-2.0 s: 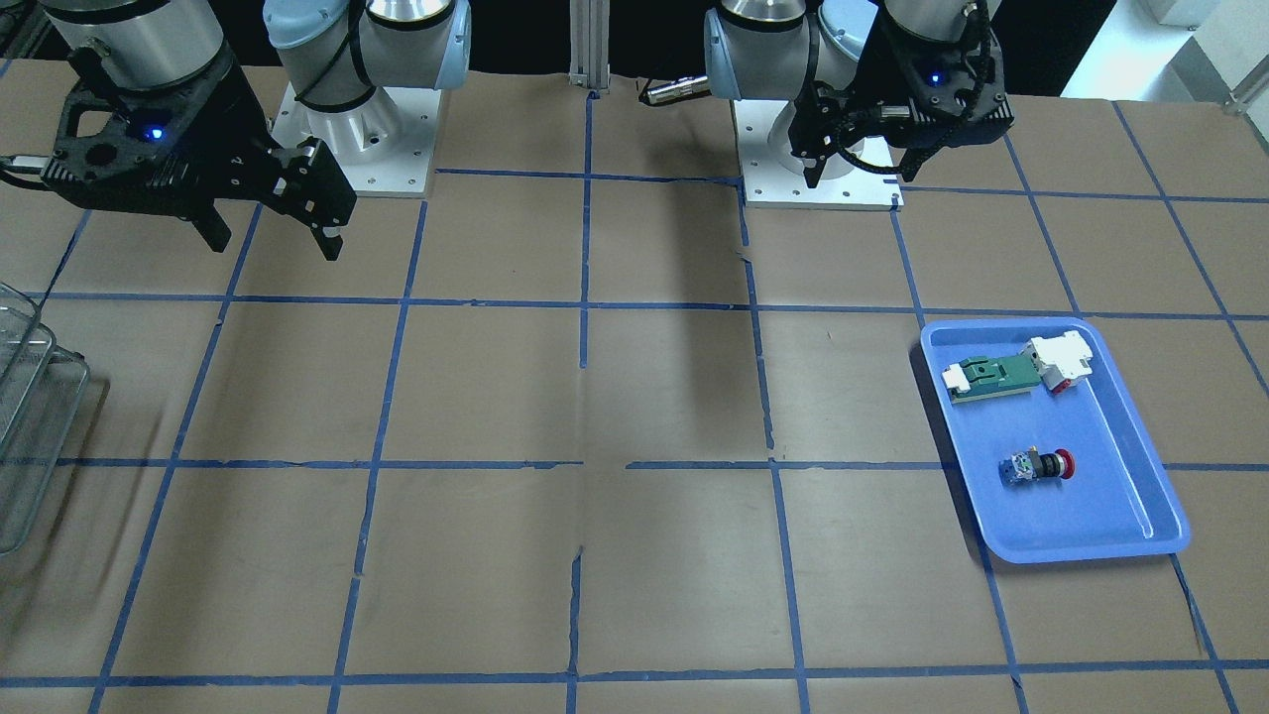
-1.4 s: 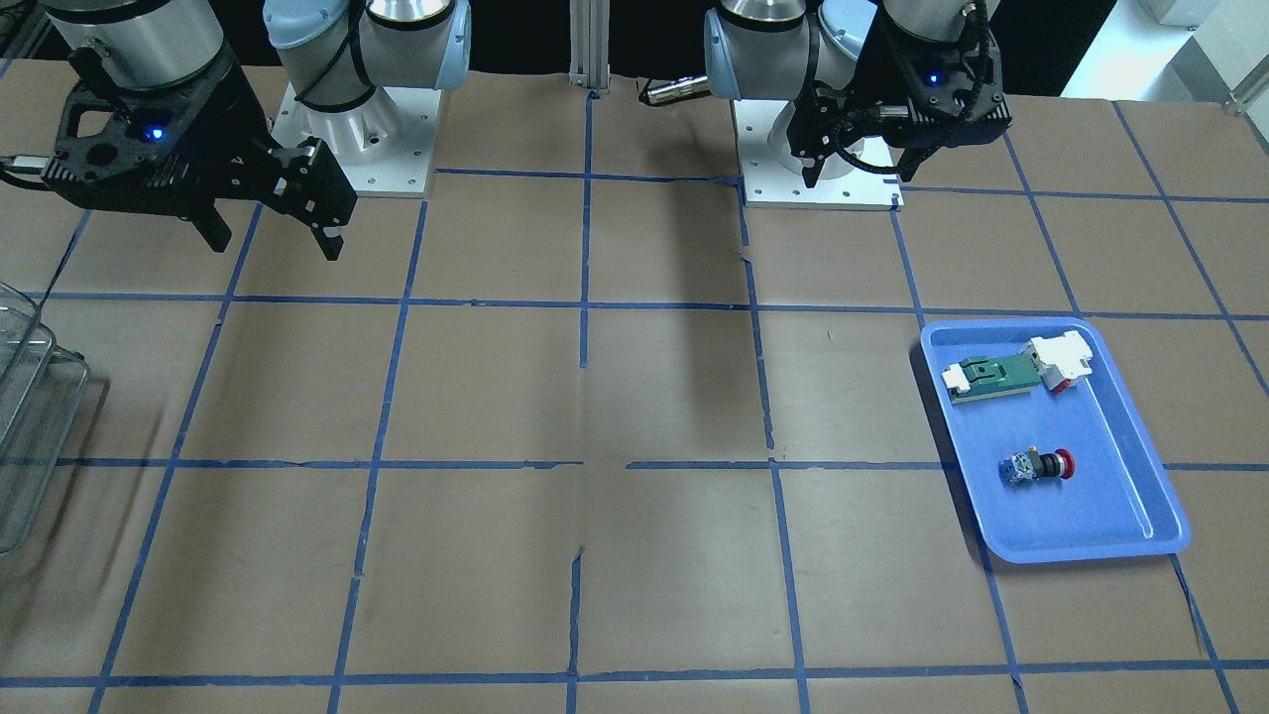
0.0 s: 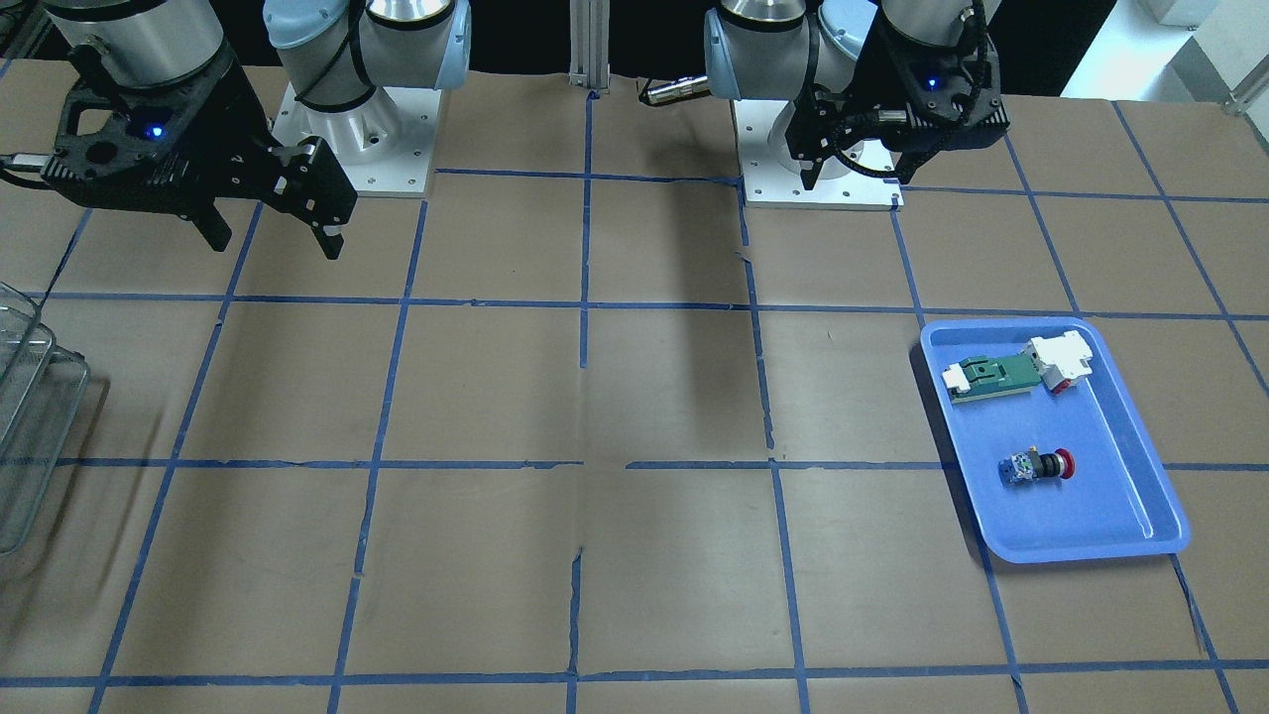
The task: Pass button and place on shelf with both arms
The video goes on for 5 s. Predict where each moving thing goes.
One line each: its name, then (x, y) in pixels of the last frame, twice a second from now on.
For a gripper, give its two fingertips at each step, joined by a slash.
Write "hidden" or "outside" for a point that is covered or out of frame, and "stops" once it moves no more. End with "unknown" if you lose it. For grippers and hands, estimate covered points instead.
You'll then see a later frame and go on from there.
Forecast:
robot's left gripper: (895, 180)/(809, 185) (900, 187)/(814, 194) (995, 223)/(924, 252) (1143, 252)/(1122, 310) (1154, 319)/(1163, 384) (1122, 370)/(1150, 435) (1090, 400)/(1122, 463) (1082, 429)/(1121, 490) (1068, 440)/(1102, 500) (1061, 441)/(1092, 501) (1054, 439)/(1082, 498)

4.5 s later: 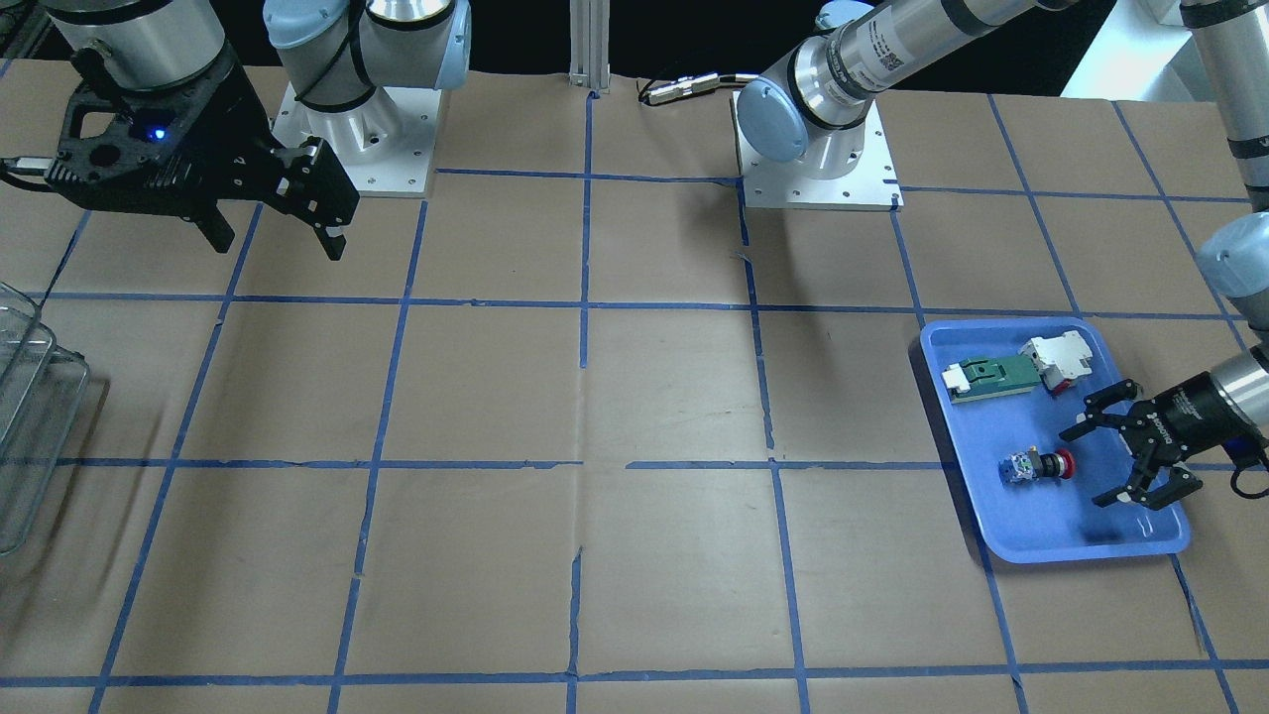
red-capped push button: (1037, 466) (1037, 466) (1037, 466) (1037, 466) (1031, 462) (1024, 457) (946, 440) (817, 417) (675, 392) (555, 365) (502, 335)
robot's left gripper: (1061, 441)/(1092, 501) (1054, 439)/(1081, 498) (1044, 442)/(1068, 497) (1035, 440)/(1056, 490) (1031, 448)/(1041, 474) (1027, 448)/(1035, 474) (969, 431)/(973, 461) (784, 397)/(785, 432) (626, 365)/(623, 400) (539, 336)/(532, 368) (498, 311)/(488, 343)
robot's right gripper: (335, 253)/(234, 246) (335, 253)/(233, 246) (335, 254)/(233, 247) (335, 254)/(234, 247) (336, 254)/(234, 247) (335, 255)/(233, 247) (323, 253)/(214, 260) (308, 234)/(201, 275) (321, 207)/(241, 276) (357, 185)/(322, 268) (366, 213)/(359, 294)

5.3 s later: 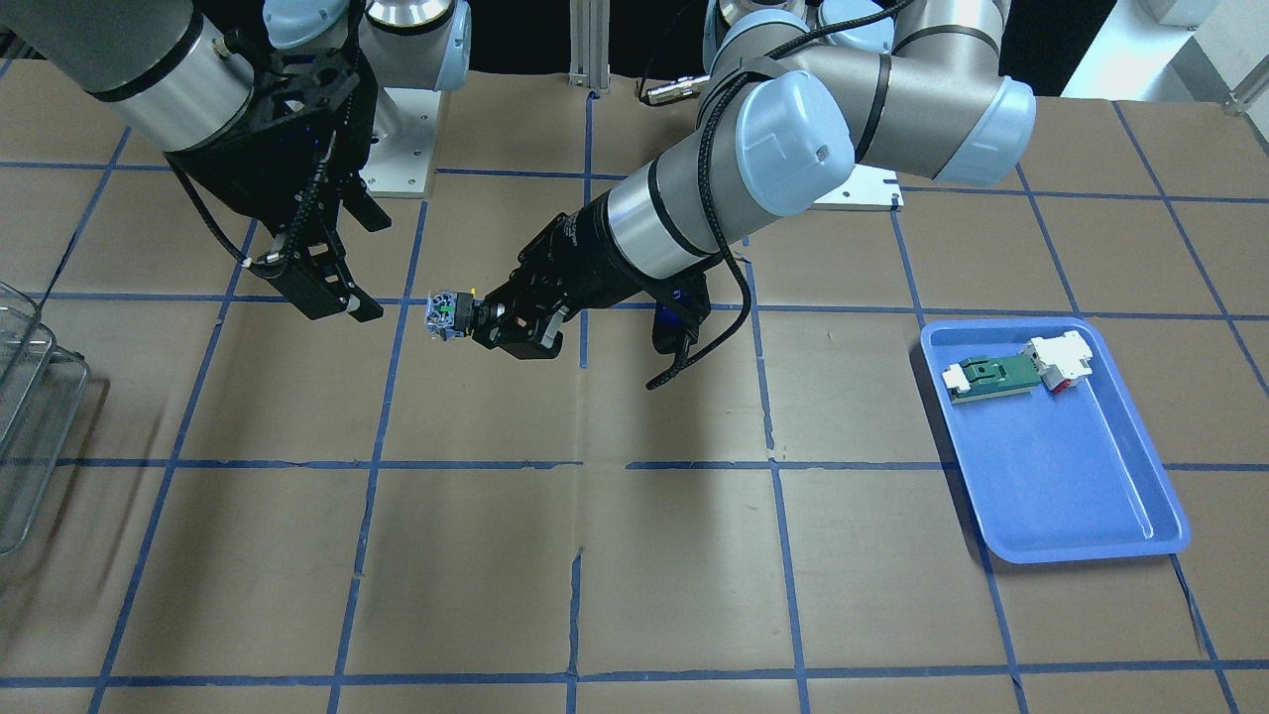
red-capped push button: (466, 315) (463, 310) (461, 304) (464, 301) (468, 298) (472, 296) (472, 296) (453, 304) (343, 335) (167, 373) hidden
robot's left gripper: (490, 308)/(481, 339) (487, 303)/(477, 335) (486, 298)/(476, 330) (488, 290)/(479, 321) (489, 287)/(480, 318) (489, 283)/(479, 314) (490, 282)/(481, 314) (498, 257)/(481, 326) (561, 294)/(549, 370) (780, 358)/(751, 419) (924, 273)/(848, 305)
robot's right gripper: (384, 229)/(375, 311) (431, 251)/(419, 335) (441, 260)/(427, 345) (453, 257)/(438, 342) (464, 258)/(452, 335) (465, 280)/(459, 317) (465, 279)/(460, 317) (460, 283)/(455, 320) (356, 317)/(344, 355) (116, 360)/(93, 398) outside

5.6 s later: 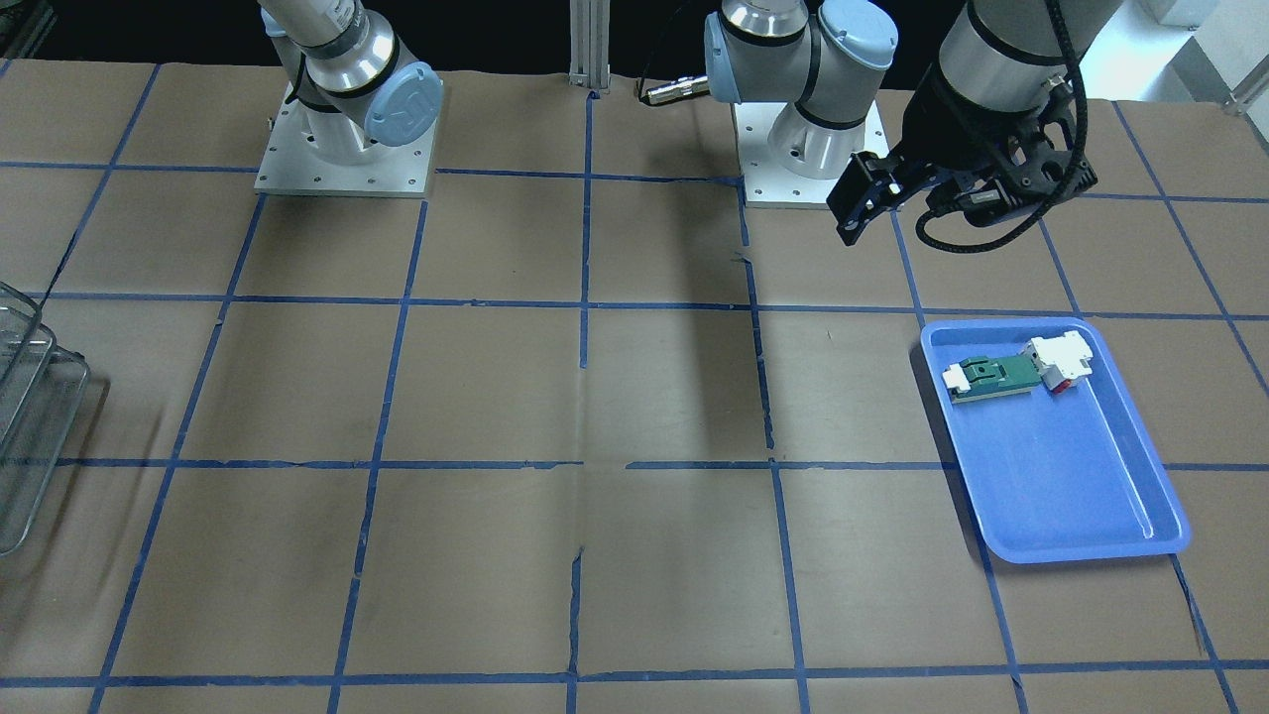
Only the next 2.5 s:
robot's left gripper: (935, 201)/(853, 228) (953, 202)/(864, 217) (946, 196)/(855, 193) stops
robot's right gripper: outside outside outside (66, 277)/outside (283, 258)/(197, 327) (328, 272)/(218, 314)

